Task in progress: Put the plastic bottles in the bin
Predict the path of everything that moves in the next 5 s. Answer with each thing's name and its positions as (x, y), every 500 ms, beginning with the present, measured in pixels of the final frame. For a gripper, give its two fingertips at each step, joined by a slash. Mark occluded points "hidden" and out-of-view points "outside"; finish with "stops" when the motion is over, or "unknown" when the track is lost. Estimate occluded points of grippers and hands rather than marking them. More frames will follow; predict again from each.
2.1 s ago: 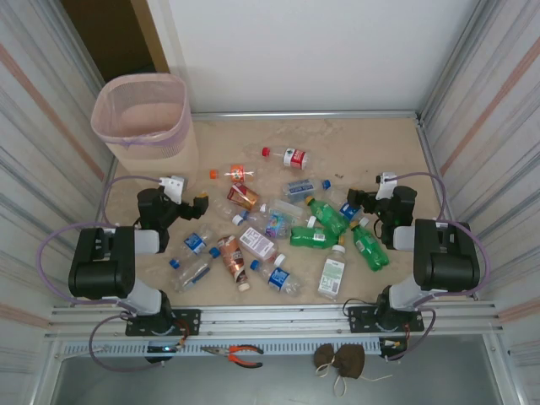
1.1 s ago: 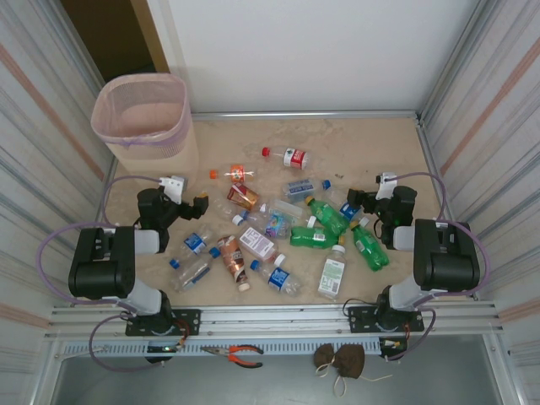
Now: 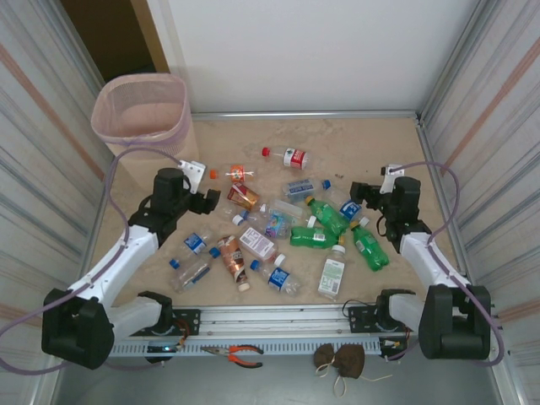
pink-lined waste bin: (146, 132) (146, 132) (146, 132) (146, 132) (146, 132) (146, 132) (146, 132) (146, 132) (146, 132) (145, 136) (143, 143)
blue-label bottle with blue cap: (192, 246) (192, 246) (192, 246) (192, 246) (191, 241) (178, 190) (162, 128) (153, 97) (155, 114) (156, 126) hidden
robot's left gripper: (187, 180)/(215, 191) (196, 208)/(215, 226) (194, 222)/(210, 240) (198, 231)/(211, 245) (199, 229)/(209, 240) (195, 184)/(207, 195) (165, 104)/(183, 113) (139, 68)/(156, 71) (148, 103)/(162, 106) (155, 138)/(168, 140) (156, 159)/(169, 161)
robot's right gripper: (357, 183)/(385, 185) (358, 186)/(387, 188) (358, 187)/(387, 189) (358, 187)/(387, 189) (359, 186)/(388, 188) (363, 179)/(393, 180) (364, 177)/(395, 179) (364, 177)/(395, 178) (362, 177)/(393, 178) (360, 179)/(390, 180) (358, 181)/(388, 181)

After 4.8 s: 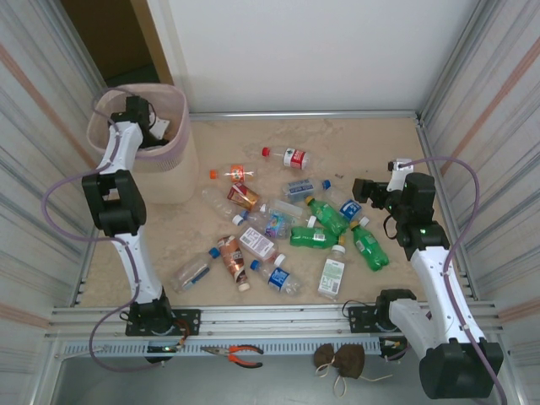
robot's left gripper: (158, 156)/(170, 158) (152, 152)/(170, 155) (147, 125)/(167, 128) (182, 133)/(200, 142) (203, 176)/(221, 181) (209, 223)/(229, 228) (211, 232)/(226, 247) (205, 244)/(216, 261) (197, 248)/(210, 269) (196, 257)/(206, 274) (197, 256)/(205, 270)

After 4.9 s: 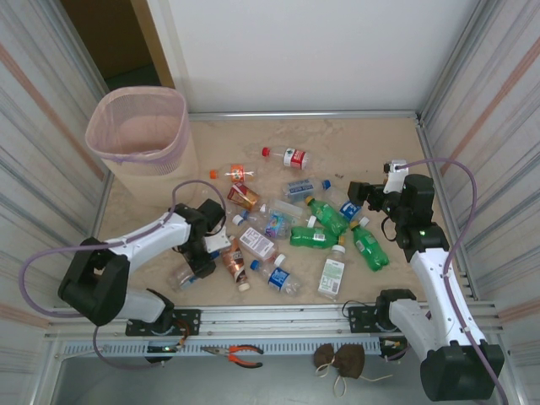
clear bottle with blue cap: (192, 271) (189, 217) (186, 164) (183, 111) (154, 114) (154, 137) hidden hidden hidden hidden hidden
robot's left gripper: (197, 258)/(205, 272) (194, 233)/(204, 246) (194, 173)/(208, 186) (174, 98)/(193, 109) (135, 101)/(153, 107) (142, 142)/(157, 146) (147, 162)/(164, 165) (146, 158)/(168, 162) (137, 125)/(161, 126) (144, 129)/(168, 128) (190, 194)/(212, 194)
robot's right gripper: (354, 182)/(383, 181) (354, 182)/(383, 181) (354, 181)/(384, 179) (356, 177)/(386, 175) (358, 176)/(389, 174) (358, 176)/(389, 174) (358, 176)/(389, 175) (357, 184)/(388, 184) (357, 190)/(388, 191) stops

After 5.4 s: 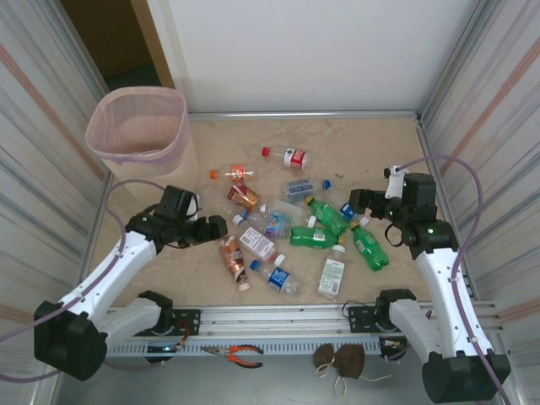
brown coffee bottle: (234, 262) (234, 262) (232, 262) (227, 245) (215, 201) (178, 149) (153, 113) (157, 121) hidden hidden hidden
robot's left gripper: (203, 237)/(225, 231) (219, 250)/(239, 242) (223, 251)/(238, 245) (219, 235)/(234, 230) (211, 181)/(227, 183) (171, 126)/(190, 131) (137, 87)/(157, 90) (150, 105)/(166, 107) (170, 151)/(185, 152) (170, 154)/(189, 156) (164, 143)/(185, 145)
robot's right gripper: (354, 194)/(384, 195) (354, 194)/(384, 195) (354, 193)/(384, 195) (355, 194)/(384, 196) (356, 196)/(385, 198) (357, 196)/(387, 198) (359, 192)/(390, 193) (360, 193)/(391, 195) (351, 195)/(382, 196) (347, 198)/(376, 200) (341, 213)/(362, 214)

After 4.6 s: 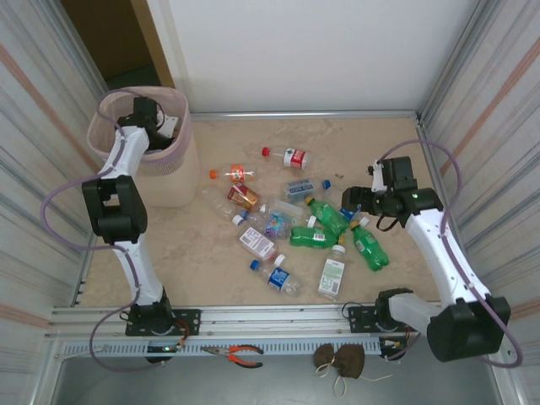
square bottle with white-green label: (332, 273) (332, 273) (331, 273) (329, 273) (327, 273) (330, 273) (334, 252) (318, 216) (298, 198) (285, 193) (282, 186)
robot's left gripper: (169, 153)/(189, 155) (162, 140)/(184, 143) (154, 134)/(177, 136) (153, 137)/(172, 137) (150, 127)/(170, 128) (152, 128)/(171, 128) (160, 116)/(179, 117) (204, 133)/(216, 147) (255, 163)/(256, 203) (285, 176)/(280, 209) (286, 182)/(280, 207)
robot's right gripper: (347, 201)/(374, 203) (338, 216)/(361, 218) (322, 248)/(350, 254) (320, 256)/(341, 262) (320, 256)/(341, 262) (321, 257)/(340, 262) (331, 237)/(350, 242) (310, 199)/(327, 193) (293, 184)/(303, 163) (285, 194)/(290, 168) (284, 194)/(290, 167)

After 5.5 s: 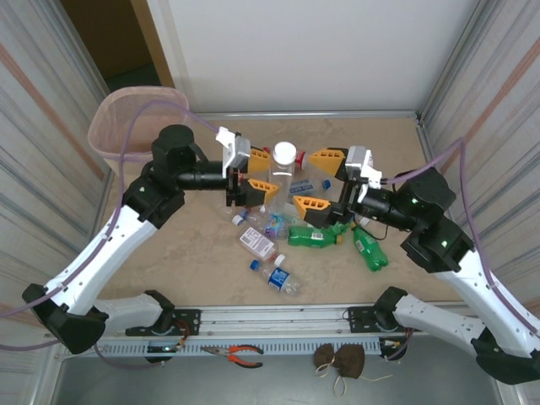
square bottle with white-green label: (280, 178) (200, 118) (152, 99) (165, 129) (167, 140) hidden hidden hidden hidden hidden hidden
robot's left gripper: (276, 167)/(277, 188) (193, 115)/(208, 125) (143, 100)/(159, 101) (158, 132)/(171, 132) (173, 162)/(186, 161) (170, 171)/(184, 171) (168, 170)/(186, 170) (164, 155)/(183, 156) (162, 152)/(180, 152) stops
robot's right gripper: (296, 195)/(310, 160) (310, 188)/(332, 162) (318, 184)/(345, 166) (320, 186)/(346, 171) (317, 187)/(343, 172) (319, 185)/(346, 172) (328, 198)/(353, 192) (346, 210)/(370, 211) (356, 233)/(382, 240) (354, 238)/(378, 247) (350, 241)/(373, 254)

